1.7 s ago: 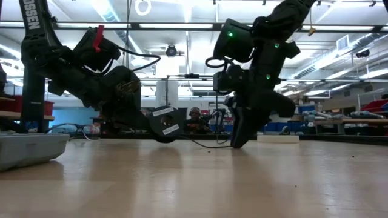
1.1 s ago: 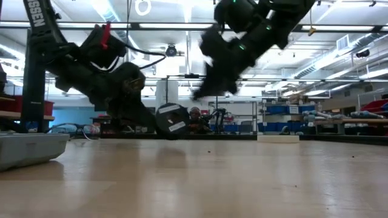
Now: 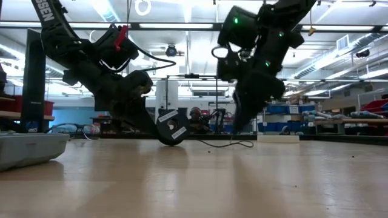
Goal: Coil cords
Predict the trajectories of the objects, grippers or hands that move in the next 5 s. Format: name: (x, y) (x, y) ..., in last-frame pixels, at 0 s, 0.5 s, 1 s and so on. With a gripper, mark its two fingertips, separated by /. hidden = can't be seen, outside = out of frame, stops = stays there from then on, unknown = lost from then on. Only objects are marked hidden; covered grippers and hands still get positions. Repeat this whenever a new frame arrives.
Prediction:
thin black cord: (223, 145) (223, 139) (222, 133) (211, 120) (201, 121) (211, 142) (212, 142) (212, 142) (221, 144) (227, 145) (227, 145)
robot's right gripper: (234, 133)/(233, 132) (251, 149)/(250, 148) (197, 99)/(197, 99) (223, 113)/(223, 113) (174, 86)/(174, 86) (200, 89)/(200, 90) (244, 126)/(243, 125) (233, 128)/(229, 126) (252, 151)/(250, 150) (238, 114)/(237, 113) (247, 151)/(243, 147)

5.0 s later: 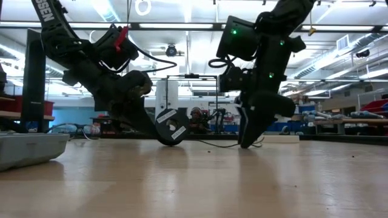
black spool with white labels: (171, 127) (172, 127) (172, 126) (172, 127) (172, 126) (173, 123) (176, 121) (176, 120) (175, 120) (175, 126) (178, 120)
thin black cord: (227, 145) (228, 145) (228, 145) (229, 145) (209, 124) (186, 100) (195, 131) (190, 126) (186, 124) (187, 119) (190, 126)
robot's left gripper: (156, 134)/(156, 134) (156, 134)/(156, 134) (156, 134)/(156, 134) (156, 134)/(156, 134) (155, 134)/(155, 134) (158, 132)/(158, 132) (163, 127)/(163, 127) (162, 128)/(162, 128) (161, 130)/(161, 130) (159, 131)/(159, 131) (164, 126)/(164, 126)
robot's right gripper: (247, 151)/(243, 147) (264, 140)/(264, 139) (244, 131)/(243, 130) (252, 153)/(250, 151) (211, 112)/(211, 112) (173, 74)/(173, 74) (162, 113)/(162, 113) (155, 101)/(156, 101) (158, 100)/(158, 100) (162, 95)/(162, 95) (156, 102)/(156, 102)

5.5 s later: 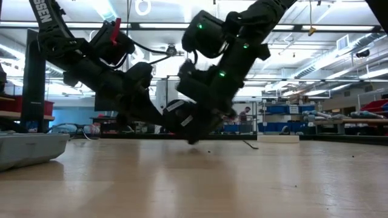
black spool with white labels: (179, 117) (172, 122) (173, 119) (173, 120) (175, 116) (178, 108) (175, 112) (174, 118) (179, 105) (167, 126) (168, 126)
thin black cord: (214, 134) (204, 133) (193, 139) (192, 139) (192, 140) (194, 139) (205, 127) (188, 107) (198, 119) (190, 130) (186, 135)
robot's left gripper: (165, 123)/(165, 123) (156, 129)/(156, 129) (158, 126)/(158, 126) (158, 125)/(158, 125) (158, 126)/(158, 126) (164, 116)/(164, 116) (160, 120)/(160, 120) (158, 125)/(158, 125) (164, 114)/(164, 114) (150, 132)/(150, 132) (154, 134)/(154, 134)
robot's right gripper: (189, 142)/(191, 143) (252, 119)/(252, 118) (246, 112)/(247, 112) (197, 120)/(198, 121) (205, 146)/(208, 148) (210, 154)/(210, 154) (233, 125)/(233, 125) (175, 93)/(175, 93) (226, 129)/(226, 129) (228, 126)/(228, 126) (178, 87)/(178, 87)

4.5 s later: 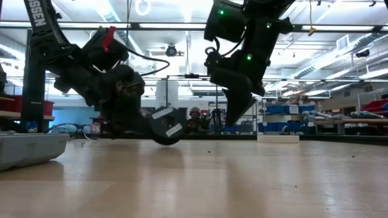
black spool with white labels: (167, 126) (168, 126) (168, 126) (168, 127) (169, 126) (170, 125) (172, 119) (175, 113) (176, 113) stops
thin black cord: (190, 130) (186, 135) (182, 140) (179, 145) (193, 129) (205, 117) (206, 121) (204, 121) (198, 118) (198, 131) (199, 140)
robot's left gripper: (150, 132)/(150, 132) (154, 134)/(154, 134) (150, 139)/(150, 139) (153, 136)/(153, 136) (152, 137)/(152, 137) (158, 128)/(158, 128) (158, 122)/(158, 122) (153, 129)/(153, 129) (154, 128)/(154, 128) (160, 123)/(160, 123) (158, 125)/(158, 125)
robot's right gripper: (228, 126)/(228, 126) (178, 87)/(178, 87) (201, 108)/(202, 109) (201, 126)/(204, 127) (215, 153)/(215, 153) (234, 102)/(234, 102) (236, 127)/(236, 127) (216, 105)/(216, 105) (199, 91)/(199, 91) (197, 100)/(197, 100) (194, 99)/(196, 100)

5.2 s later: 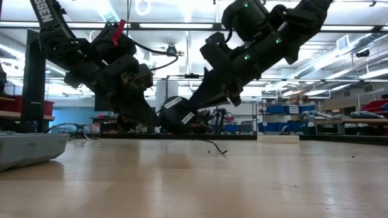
black spool with white labels: (178, 115) (176, 115) (173, 115) (172, 116) (172, 124) (173, 126) (174, 124) (175, 121) (181, 110) (184, 103) (185, 101)
thin black cord: (199, 140) (193, 141) (186, 142) (181, 143) (179, 146) (174, 148) (155, 149) (164, 144) (179, 137) (181, 134) (182, 132)
robot's left gripper: (159, 124)/(159, 124) (162, 123)/(162, 123) (167, 114)/(167, 112) (166, 115)/(166, 114) (163, 125)/(163, 125) (165, 123)/(165, 123) (165, 123)/(165, 123) (168, 118)/(168, 118) (172, 109)/(172, 109) (176, 102)/(176, 102) (177, 100)/(177, 100)
robot's right gripper: (188, 105)/(190, 107) (184, 114)/(184, 114) (183, 112)/(183, 112) (181, 110)/(182, 110) (194, 96)/(196, 99) (186, 130)/(189, 132) (170, 163)/(178, 162) (199, 137)/(204, 137) (181, 137)/(188, 138) (182, 140)/(189, 142) (221, 140)/(221, 140)

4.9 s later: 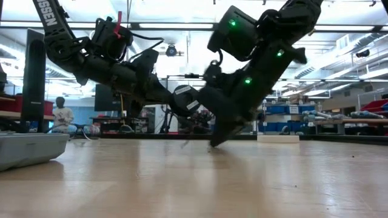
black spool with white labels: (185, 101) (185, 99) (185, 99) (186, 90) (188, 90) (181, 106) (179, 120) (186, 109) (189, 103) (183, 115) (179, 125)
thin black cord: (183, 132) (180, 131) (179, 131) (175, 126) (182, 125) (196, 121) (184, 111) (174, 110) (187, 115) (185, 121) (184, 126)
robot's left gripper: (177, 101)/(177, 101) (177, 99)/(177, 99) (178, 98)/(178, 98) (180, 90)/(180, 90) (180, 90)/(180, 90) (172, 108)/(172, 108) (171, 117)/(171, 117) (178, 108)/(178, 108) (180, 102)/(180, 102) (171, 119)/(171, 119) (161, 135)/(165, 131)
robot's right gripper: (211, 146)/(212, 146) (195, 122)/(197, 123) (181, 144)/(187, 145) (174, 136)/(179, 138) (193, 149)/(193, 149) (222, 117)/(223, 117) (177, 99)/(177, 99) (161, 106)/(163, 107) (200, 128)/(201, 127) (230, 130)/(230, 129) (230, 130)/(230, 129)

